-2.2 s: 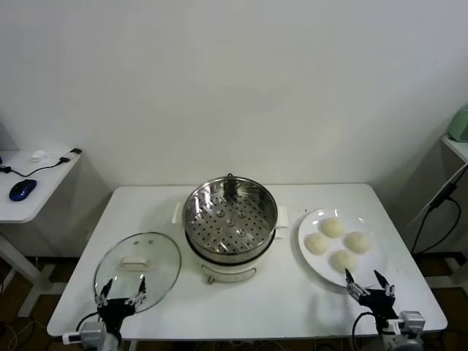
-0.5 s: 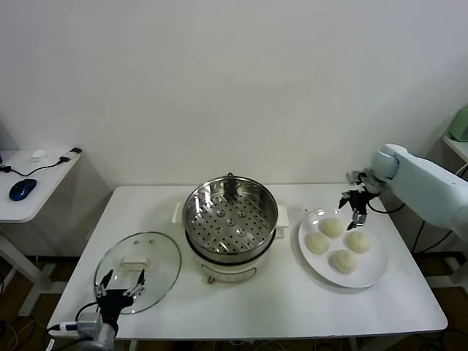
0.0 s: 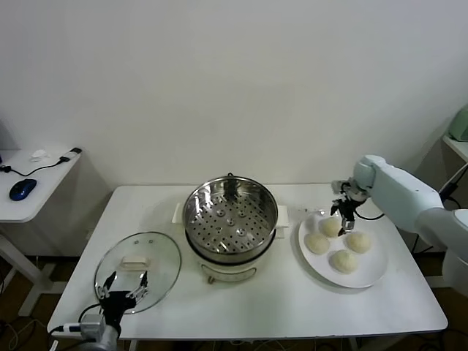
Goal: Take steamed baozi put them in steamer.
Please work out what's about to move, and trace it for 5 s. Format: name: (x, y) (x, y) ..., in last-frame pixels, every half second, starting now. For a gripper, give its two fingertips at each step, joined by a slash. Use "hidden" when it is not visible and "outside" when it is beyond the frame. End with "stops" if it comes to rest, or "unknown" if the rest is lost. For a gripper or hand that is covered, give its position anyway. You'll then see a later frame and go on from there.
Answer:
white baozi: (332, 227) (331, 225) (325, 210) (278, 200) (239, 194) (232, 200) stops
robot's right gripper: (334, 216)/(340, 237) (332, 217)/(337, 234) (316, 187)/(324, 204) (248, 172)/(268, 185) (225, 193)/(246, 198) (222, 197)/(242, 201) (222, 186)/(247, 194) (274, 172)/(299, 189) (324, 205)/(337, 230) (321, 222)/(326, 246) (319, 233)/(322, 255)

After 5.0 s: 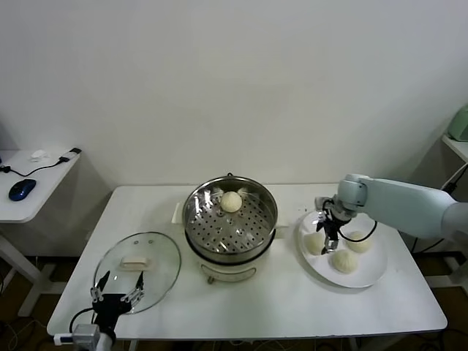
white baozi: (317, 243) (292, 217) (268, 191) (236, 189) (208, 213) (205, 219) stops
white baozi: (344, 261) (344, 261) (344, 261) (344, 261) (344, 261) (344, 261) (344, 261) (344, 261) (343, 261) (343, 260) (334, 233)
robot's left gripper: (109, 271)/(142, 271) (108, 271)/(141, 272) (113, 268)/(146, 269) (115, 265)/(148, 266) (115, 266)/(148, 267) (115, 265)/(148, 266) (115, 263)/(149, 264) (114, 264)/(148, 265) stops
robot's right gripper: (319, 233)/(322, 255) (317, 230)/(320, 248) (284, 175)/(288, 195) (221, 188)/(223, 209) (210, 207)/(211, 227) (207, 207)/(208, 231) (250, 183)/(257, 208) (336, 209)/(345, 235) (349, 241)/(356, 267) (343, 250)/(349, 273) (338, 228)/(344, 246)

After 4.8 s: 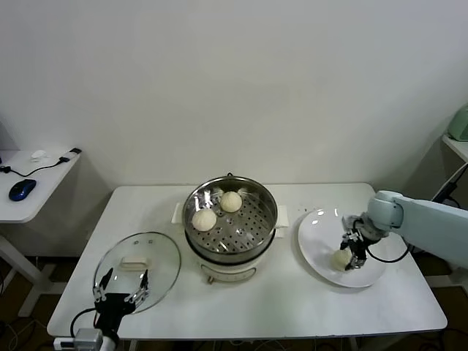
white baozi: (342, 260) (322, 194) (246, 198) (234, 225) (227, 241) stops
white baozi: hidden (358, 242) (358, 242) (358, 242) (358, 242) (358, 242) (358, 242) (358, 242) (358, 242) (357, 241) (349, 228)
robot's right gripper: (342, 248)/(347, 267) (305, 176)/(316, 194) (231, 204)/(254, 212) (218, 236)/(240, 239) (213, 240)/(241, 244) (255, 191)/(283, 204) (351, 193)/(366, 217) (362, 221)/(372, 244) (360, 229)/(368, 253) (358, 233)/(363, 253) (353, 221)/(357, 235)

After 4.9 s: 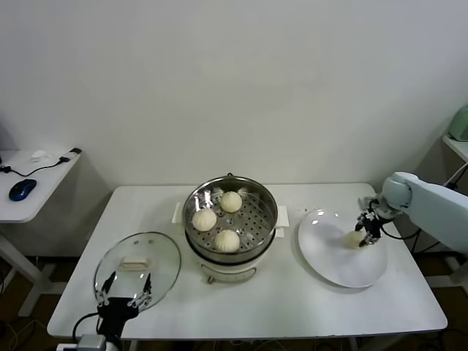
white baozi: (356, 239) (319, 181) (263, 192) (258, 205) (253, 218) stops
robot's left gripper: (115, 272)/(149, 273) (120, 266)/(154, 268) (121, 265)/(155, 268) (120, 264)/(154, 266) (120, 263)/(154, 265) (119, 259)/(153, 260) (115, 249)/(150, 250) (108, 240)/(144, 243) (96, 242)/(128, 252) (111, 259)/(127, 272) (120, 256)/(131, 270)
robot's right gripper: (357, 230)/(361, 244) (311, 172)/(314, 187) (264, 187)/(266, 204) (256, 205)/(257, 221) (253, 208)/(256, 230) (252, 173)/(250, 198) (300, 133)/(282, 152) (342, 173)/(317, 183) (360, 236)/(334, 239) (370, 257)/(342, 258) (373, 263)/(345, 263)

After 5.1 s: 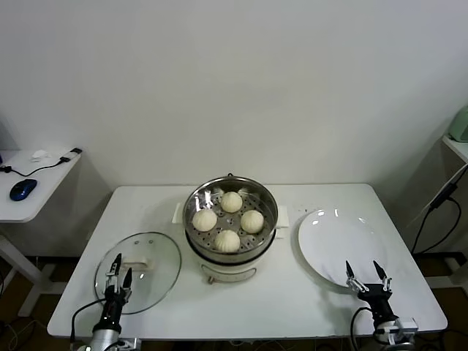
glass lid with white handle: (137, 273) (137, 273) (137, 273) (125, 261) (131, 237) (170, 209) (224, 208) (240, 212) (232, 215) stops
robot's left gripper: (121, 254)/(132, 268) (124, 247)/(132, 260) (128, 252)/(130, 257) (120, 248)/(121, 249) (101, 208)/(103, 209) (153, 186)/(154, 188) (209, 184)/(209, 186) (228, 187)/(229, 189) (224, 190)/(224, 192) (224, 193)/(224, 195) (223, 188)/(226, 201)
robot's right gripper: (373, 263)/(345, 263) (372, 263)/(344, 262) (370, 262)/(342, 261) (370, 258)/(342, 257) (371, 255)/(342, 255) (366, 256)/(337, 257) (367, 262)/(338, 263) stops

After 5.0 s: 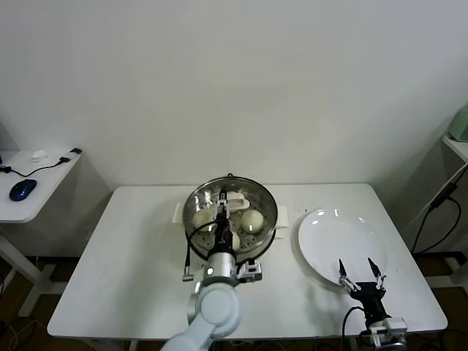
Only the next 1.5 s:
robot's left gripper: (223, 188)/(226, 201) (213, 180)/(231, 201) (136, 198)/(169, 206) (121, 234)/(152, 236)

